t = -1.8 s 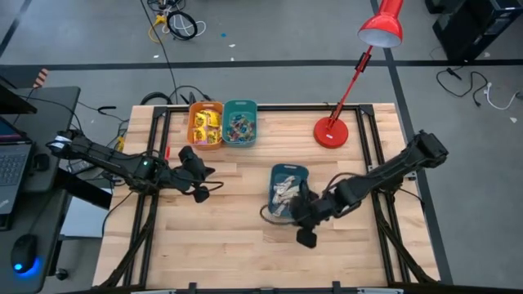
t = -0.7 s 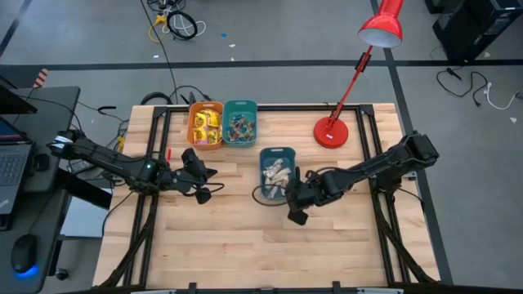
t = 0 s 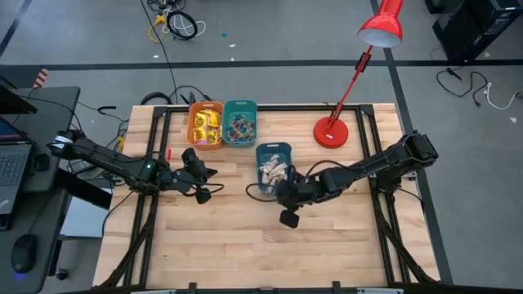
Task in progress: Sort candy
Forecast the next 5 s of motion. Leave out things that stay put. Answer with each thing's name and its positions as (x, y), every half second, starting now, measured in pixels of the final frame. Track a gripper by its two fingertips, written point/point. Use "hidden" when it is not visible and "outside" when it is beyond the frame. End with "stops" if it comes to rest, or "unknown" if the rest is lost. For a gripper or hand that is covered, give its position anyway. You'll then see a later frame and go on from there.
robot's right gripper: (280, 203)/(280, 203) (264, 201)/(264, 201) (261, 190)/(261, 190) (254, 172)/(254, 172) (254, 162)/(254, 162) (248, 159)/(248, 159) (245, 155)/(245, 155) (238, 161)/(238, 161) (247, 157)/(247, 157) (254, 156)/(254, 156) (257, 166)/(257, 166)

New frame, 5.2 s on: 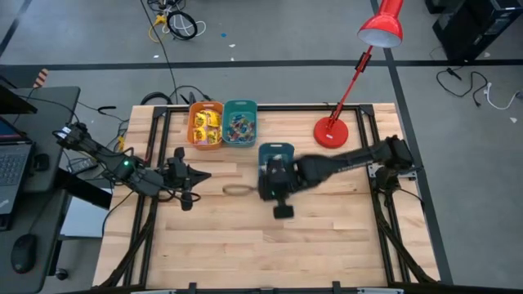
blue bin of white-wrapped candy: (276, 169) (276, 168) (276, 166) (273, 161) (273, 155) (274, 149) (275, 144) (275, 136) (275, 130) (275, 125) (275, 123)
robot's right gripper: (268, 191)/(268, 191) (287, 209)/(287, 209) (281, 196)/(281, 196) (275, 189)/(275, 189) (273, 181)/(273, 181) (272, 176)/(272, 176) (276, 169)/(276, 169) (276, 162)/(276, 162) (277, 155)/(277, 155) (275, 147)/(275, 147) (275, 146)/(275, 146)

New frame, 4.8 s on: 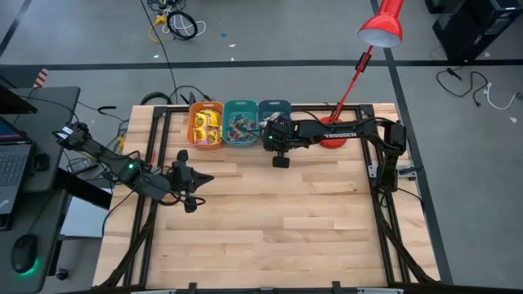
robot's left gripper: (213, 177)/(214, 178) (213, 177)/(214, 178) (213, 177)/(214, 178) (213, 177)/(214, 178) (213, 177)/(214, 178) (213, 177)/(214, 178) (213, 177)/(214, 178) (213, 178)/(214, 178) (213, 178)/(214, 178) (226, 184)/(226, 185) (231, 180)/(231, 181)
robot's right gripper: (275, 145)/(275, 145) (282, 144)/(282, 144) (295, 125)/(295, 125) (297, 127)/(297, 127) (294, 127)/(294, 127) (292, 127)/(292, 127) (292, 128)/(292, 128) (290, 125)/(290, 125) (275, 153)/(275, 153) (269, 178)/(269, 178) (273, 174)/(273, 174)

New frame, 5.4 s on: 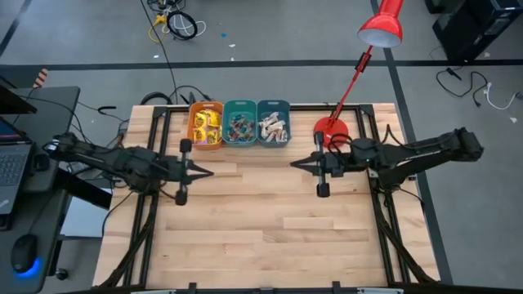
robot's left gripper: (215, 173)/(215, 174) (198, 166)/(198, 167) (193, 166)/(193, 167) (198, 173)/(198, 174) (199, 173)/(199, 174) (199, 174)/(199, 175) (201, 184)/(200, 185) (207, 177)/(207, 178) stops
robot's right gripper: (290, 165)/(290, 165) (302, 156)/(302, 156) (318, 154)/(318, 154) (329, 157)/(329, 157) (340, 158)/(340, 158) (335, 169)/(335, 169) (331, 175)/(331, 175) stops

